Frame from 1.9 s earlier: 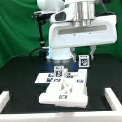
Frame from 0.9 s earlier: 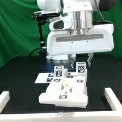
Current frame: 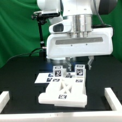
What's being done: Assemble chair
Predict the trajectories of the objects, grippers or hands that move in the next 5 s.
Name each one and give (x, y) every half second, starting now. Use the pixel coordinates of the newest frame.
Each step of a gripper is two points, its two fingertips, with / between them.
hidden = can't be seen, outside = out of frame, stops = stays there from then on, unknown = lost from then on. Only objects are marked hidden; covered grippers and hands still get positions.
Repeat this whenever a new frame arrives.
white cube nut with markers: (80, 71) (80, 71) (80, 71) (80, 71) (79, 71) (82, 71) stops
partly assembled white chair: (66, 89) (66, 89) (66, 89) (66, 89) (65, 89) (68, 89) (69, 89) (69, 89) (69, 89) (69, 89) (68, 89)
gripper: (74, 70)/(86, 70) (70, 71)/(90, 69) (71, 69)/(92, 68) (74, 69)/(88, 69) (76, 69)/(86, 69) (81, 69)/(88, 70) (82, 69)/(88, 70) (79, 69)/(99, 70) (76, 70)/(97, 70) (72, 71)/(91, 70) (77, 71)/(86, 70)

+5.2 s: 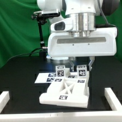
white cube nut with markers: (82, 71) (85, 71) (87, 71) (87, 71) (87, 71) (88, 71) (90, 71) (91, 71) (92, 71) (92, 71) (93, 71)
partly assembled white chair: (67, 89) (70, 88) (72, 88) (72, 88) (72, 88) (72, 88) (76, 88) (76, 88) (76, 87) (76, 87) (78, 87)
gripper: (77, 71)/(86, 71) (81, 70)/(89, 71) (83, 69)/(92, 71) (79, 70)/(99, 70) (79, 71)/(99, 70) (84, 70)/(94, 70) (88, 70)/(94, 71) (88, 69)/(96, 72) (82, 70)/(103, 71) (84, 71)/(105, 70) (90, 70)/(99, 71)

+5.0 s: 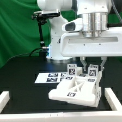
white cube nut with markers: (93, 71) (96, 71) (98, 71) (99, 71) (99, 71) (97, 71) (92, 75) (94, 74) (95, 74) stops
partly assembled white chair: (78, 87) (82, 87) (83, 88) (84, 87) (84, 87) (83, 88) (77, 90) (78, 90) (79, 90) stops
gripper: (90, 70)/(99, 71) (93, 70)/(99, 71) (95, 70)/(99, 71) (90, 70)/(108, 71) (89, 71)/(110, 70) (93, 71)/(106, 70) (89, 74)/(97, 75) (93, 74)/(98, 75) (90, 73)/(103, 75) (88, 73)/(109, 74) (88, 75)/(105, 74)

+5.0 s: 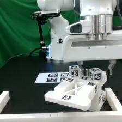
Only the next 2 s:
white cube nut with markers: (96, 74) (96, 75) (95, 75) (90, 75) (90, 75)
partly assembled white chair: (79, 90) (80, 90) (79, 89) (76, 88) (76, 89)
gripper: (88, 75)/(105, 74) (91, 75)/(101, 75) (92, 74)/(100, 76) (88, 74)/(94, 76) (84, 73)/(98, 77)

